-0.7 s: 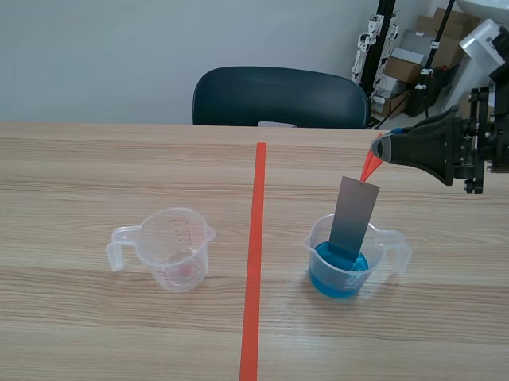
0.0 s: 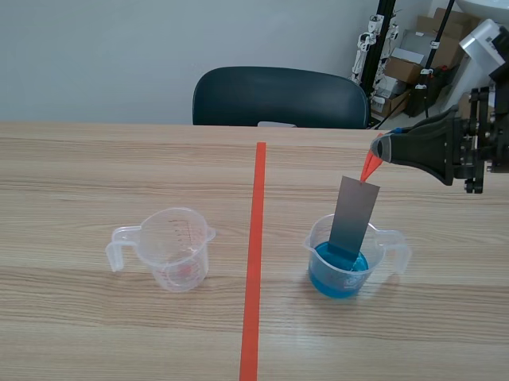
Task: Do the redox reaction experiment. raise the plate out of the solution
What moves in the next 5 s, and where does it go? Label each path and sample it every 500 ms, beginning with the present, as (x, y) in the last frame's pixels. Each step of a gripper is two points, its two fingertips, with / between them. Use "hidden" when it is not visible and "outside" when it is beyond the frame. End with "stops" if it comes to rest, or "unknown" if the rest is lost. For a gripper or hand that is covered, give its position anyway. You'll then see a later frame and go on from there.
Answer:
gray metal plate: (352, 220) (352, 217) (354, 209) (356, 197) (356, 184) (364, 166) (371, 148) (376, 135) (379, 137) (381, 146) (383, 152)
orange plastic tweezers: (373, 157) (372, 155) (376, 144) (383, 124) (390, 105) (405, 79) (418, 53) (424, 37) (428, 37) (429, 43) (429, 48)
robot's left gripper: outside outside outside outside outside (73, 310)/(74, 316) (148, 285)/(148, 285) (202, 253)/(202, 253) (254, 236)/(254, 236) (294, 223)/(294, 223) (317, 211)/(317, 211)
robot's right gripper: (379, 140)/(380, 140) (379, 140)/(380, 139) (382, 129)/(382, 129) (388, 106)/(388, 105) (400, 81)/(401, 81) (415, 57)/(416, 57) (433, 23)/(433, 23) outside (447, 5)/(447, 5) (445, 15)/(445, 15) (444, 17)/(444, 17)

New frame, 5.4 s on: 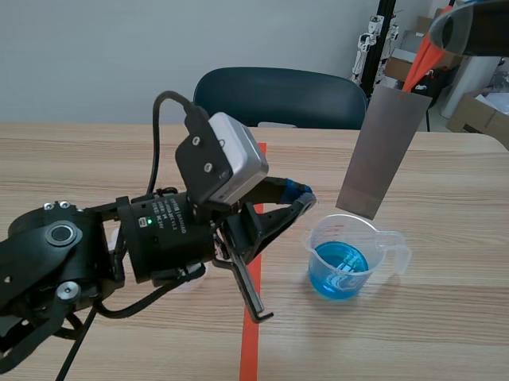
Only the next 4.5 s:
robot's left gripper: (307, 198)/(307, 198) (302, 205)/(302, 205) (301, 211)/(301, 211) stops

